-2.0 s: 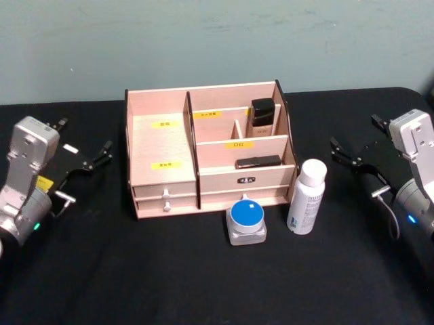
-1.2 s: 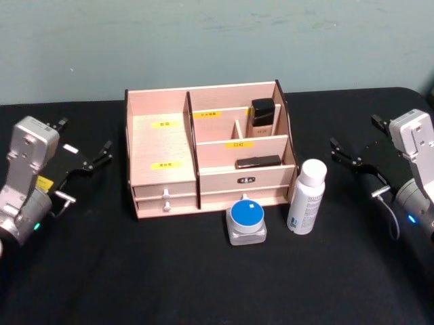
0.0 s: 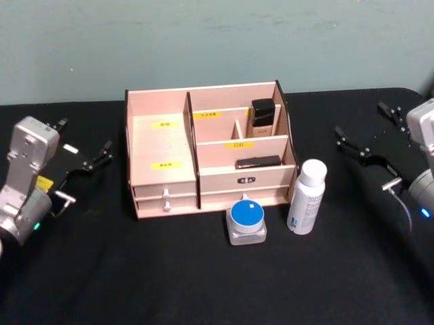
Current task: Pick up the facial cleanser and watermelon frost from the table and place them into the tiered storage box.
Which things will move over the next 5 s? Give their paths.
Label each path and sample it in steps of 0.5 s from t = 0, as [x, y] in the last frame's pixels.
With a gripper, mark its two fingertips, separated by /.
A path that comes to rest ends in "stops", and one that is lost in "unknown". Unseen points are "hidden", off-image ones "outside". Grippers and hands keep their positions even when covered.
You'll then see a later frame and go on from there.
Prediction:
robot's right gripper: [339, 131]/[380, 108] [324, 123]/[367, 92] [305, 162]/[345, 133] [301, 193]/[337, 166] [297, 204]/[331, 178] [292, 204]/[324, 179] [284, 198]/[315, 173] [281, 196]/[311, 171] [282, 194]/[309, 172] [287, 190]/[305, 175] [290, 189]/[308, 174]

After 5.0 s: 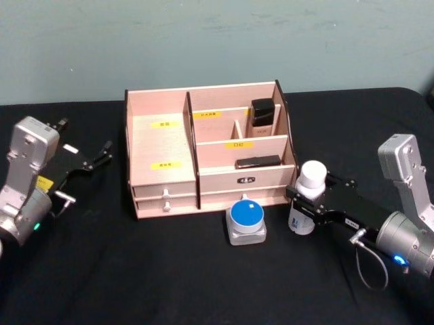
white facial cleanser bottle: [307, 198] [310, 181] [290, 136] [259, 108] [245, 103] [231, 98] [222, 97] [221, 105] [220, 113] [220, 116] [220, 119]
robot's right gripper: [290, 189]/[308, 174] [292, 172]/[311, 156] [269, 130]/[289, 111] [239, 101]/[257, 83] [212, 93]/[229, 76] [204, 87]/[221, 70] [203, 89]/[219, 73] [202, 98]/[218, 83] [202, 108]/[218, 93] [202, 109]/[218, 94] [198, 113]/[223, 90]

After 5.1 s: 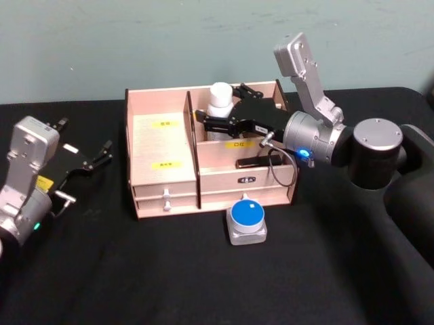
robot's right gripper: [199, 113]/[225, 88] [207, 120]/[235, 91] [228, 151]/[259, 119] [233, 211]/[264, 180] [242, 238]/[273, 211] [242, 234]/[273, 208] [236, 229]/[266, 203] [233, 226]/[262, 201] [230, 228]/[259, 203] [228, 228]/[257, 203] [231, 225]/[254, 205]

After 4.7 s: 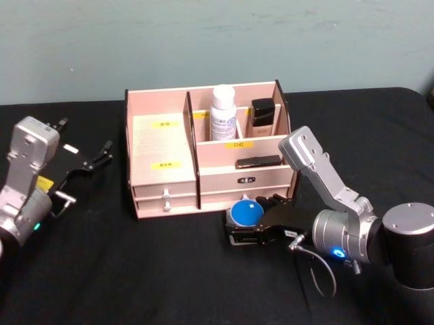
clear jar with blue lid: [246, 223] [245, 224] [243, 225] [227, 214] [197, 192] [182, 172] [173, 152] [171, 146] [168, 142] [167, 146] [167, 146]
robot's right gripper: [229, 228]/[257, 203] [232, 225]/[253, 206] [231, 225]/[252, 207] [216, 216]/[236, 195] [183, 192]/[203, 167] [162, 178]/[181, 154] [161, 151]/[181, 129] [160, 141]/[180, 121] [157, 143]/[176, 123] [154, 147]/[179, 120] [157, 134]/[185, 105]

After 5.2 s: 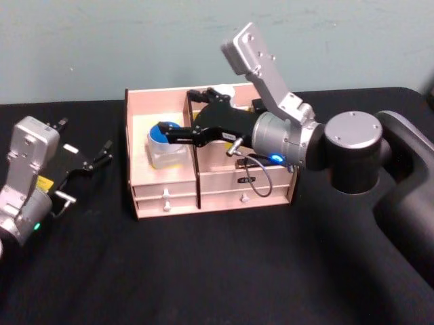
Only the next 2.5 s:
robot's right gripper: [163, 124]/[193, 93] [216, 94]/[254, 64] [311, 80]/[357, 57] [350, 100]/[397, 83] [354, 119]/[400, 104] [354, 117]/[399, 102]

